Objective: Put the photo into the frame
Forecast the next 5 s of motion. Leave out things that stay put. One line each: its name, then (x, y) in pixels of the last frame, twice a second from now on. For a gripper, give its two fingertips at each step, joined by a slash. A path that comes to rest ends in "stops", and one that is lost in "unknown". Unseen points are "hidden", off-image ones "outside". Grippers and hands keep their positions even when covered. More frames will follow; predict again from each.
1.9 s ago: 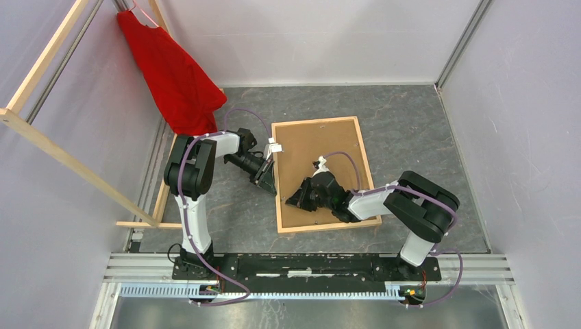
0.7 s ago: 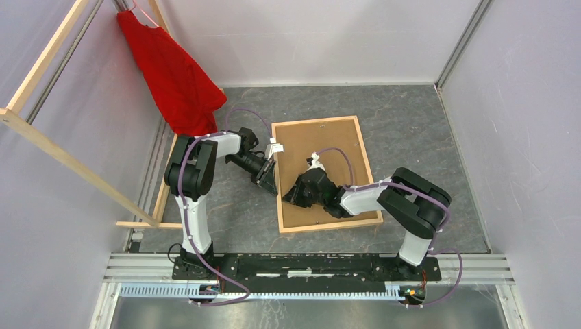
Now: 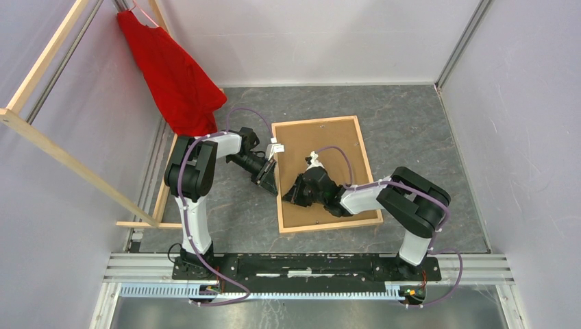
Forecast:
robot's left gripper: (277, 194)/(278, 194) (276, 184)/(278, 186) (272, 154)/(276, 156) (275, 157)/(276, 157) (275, 157)/(276, 157) (275, 157)/(276, 157) (275, 157)/(276, 158) (275, 157)/(276, 158) (275, 157)/(276, 158) (275, 160)/(276, 160) (275, 164)/(277, 165)
robot's right gripper: (283, 197)/(283, 197) (289, 176)/(294, 178) (283, 138)/(292, 139) (283, 143)/(284, 143) (285, 146)/(285, 146) (285, 148)/(285, 148) (283, 150)/(283, 150) (281, 149)/(281, 149) (285, 149)/(291, 150) (325, 131)/(335, 135) (322, 124)/(329, 128)

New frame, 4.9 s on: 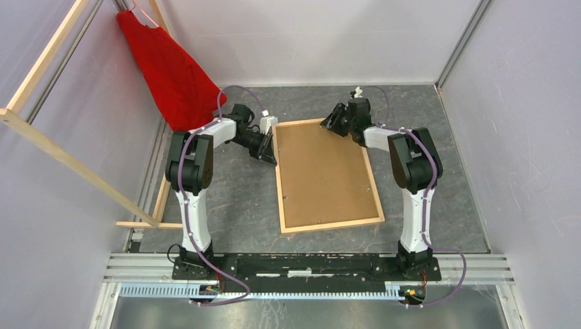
wooden picture frame with photo: (323, 171) (323, 171) (323, 171) (323, 171) (324, 171) (324, 171) (324, 171) (324, 171) (324, 171) (325, 170) (313, 162)
robot's left gripper: (275, 164)/(277, 165) (276, 164)/(277, 165) (276, 164)/(277, 165) (276, 164)/(277, 165) (276, 165)/(277, 165) (276, 167)/(277, 168) (275, 169)/(277, 170) (245, 158)/(254, 163) (221, 158)/(236, 165) (220, 161)/(236, 168) (226, 173)/(240, 181)
robot's right gripper: (322, 124)/(329, 128) (319, 123)/(324, 126) (319, 122)/(323, 125) (319, 122)/(323, 124) (317, 121)/(319, 123) (345, 111)/(358, 119) (351, 133)/(370, 141) (292, 148)/(314, 143) (271, 175)/(281, 170) (278, 176)/(281, 174) (271, 168)/(271, 168)

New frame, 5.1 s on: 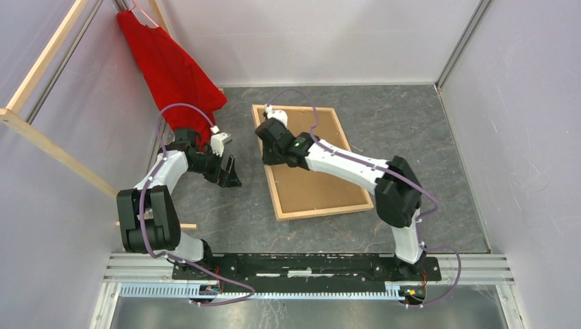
wooden picture frame with photo: (309, 158) (292, 152) (282, 149) (288, 146) (298, 144) (308, 143) (325, 144) (310, 165) (304, 170) (306, 173) (307, 175)
robot's left gripper: (227, 176)/(241, 184) (238, 159)/(250, 167) (246, 143)/(260, 151) (256, 129)/(270, 138) (275, 120)/(289, 129) (284, 119)/(298, 129) (263, 132)/(279, 142) (246, 167)/(260, 179) (241, 165)/(254, 178) (241, 165)/(254, 178) (217, 149)/(236, 155)
robot's right gripper: (267, 157)/(267, 157) (253, 140)/(253, 140) (253, 128)/(253, 128) (262, 112)/(273, 121) (277, 110)/(295, 110) (298, 128)/(313, 124) (345, 133)/(355, 132) (341, 169)/(347, 170) (333, 176)/(340, 180) (341, 178)/(357, 184) (383, 158)/(408, 165)

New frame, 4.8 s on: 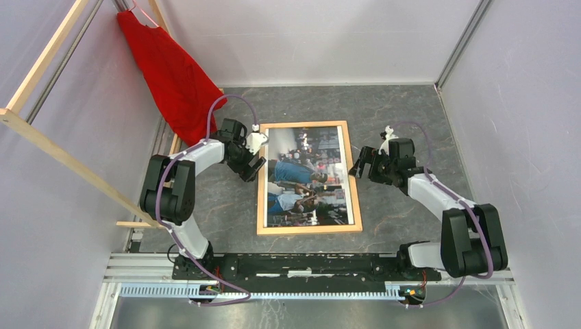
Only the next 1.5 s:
robot's left gripper: (239, 164)/(253, 178) (217, 157)/(237, 161) (213, 161)/(235, 164) (212, 154)/(235, 158)
robot's right gripper: (350, 172)/(370, 177) (400, 174)/(425, 183) (416, 172)/(440, 186) (396, 160)/(423, 164)

